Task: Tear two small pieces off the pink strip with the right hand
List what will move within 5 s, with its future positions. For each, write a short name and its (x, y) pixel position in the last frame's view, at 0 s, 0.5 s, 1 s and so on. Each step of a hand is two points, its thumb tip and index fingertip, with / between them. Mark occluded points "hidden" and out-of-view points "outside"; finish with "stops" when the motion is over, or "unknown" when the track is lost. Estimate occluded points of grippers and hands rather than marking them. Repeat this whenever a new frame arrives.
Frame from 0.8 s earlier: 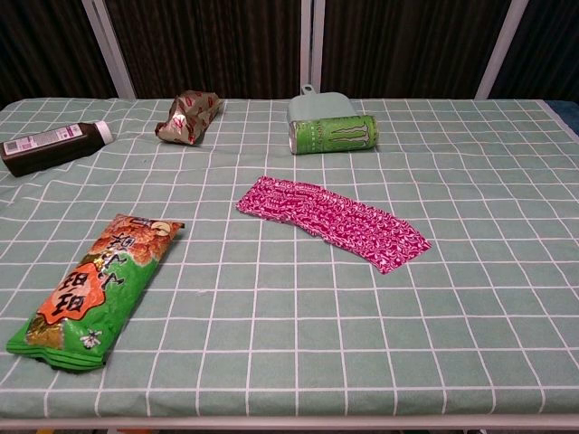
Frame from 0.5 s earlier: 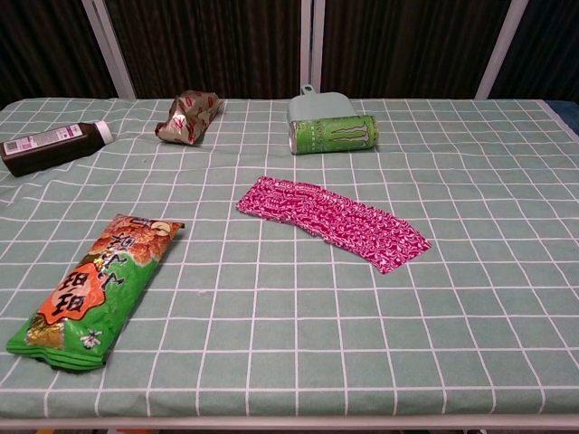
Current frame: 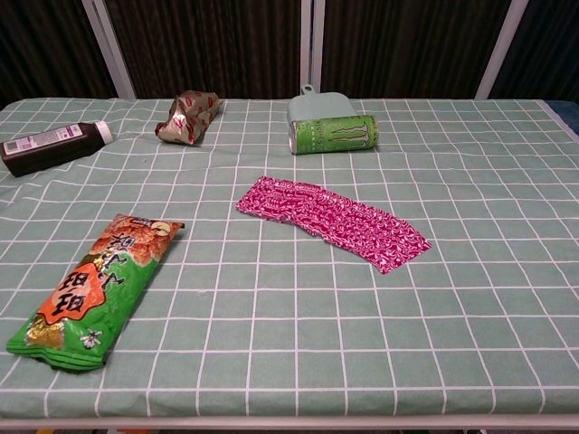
pink patterned card: (394, 246) (394, 246) (394, 246) (394, 246) (394, 246) (394, 244) (417, 242) (456, 239) (493, 240) (499, 241) hidden
right robot hand: outside outside outside (522, 293)/(438, 228) (480, 296)/(402, 241) (462, 298)/(386, 247) (484, 296)/(409, 243) (521, 293)/(445, 239) (555, 290)/(478, 239) (511, 273)/(438, 226) (485, 273)/(415, 232)

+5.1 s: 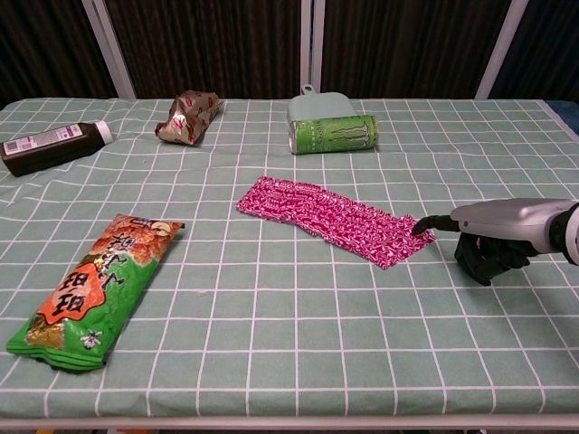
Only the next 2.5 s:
pink patterned card: (396, 241) (397, 257) (376, 288) (343, 299) (337, 297) (334, 297)
right robot hand: (482, 274)/(412, 234) (485, 294)/(408, 250) (472, 321)/(388, 278) (443, 314)/(362, 273) (455, 254)/(379, 209) (462, 218)/(389, 171)

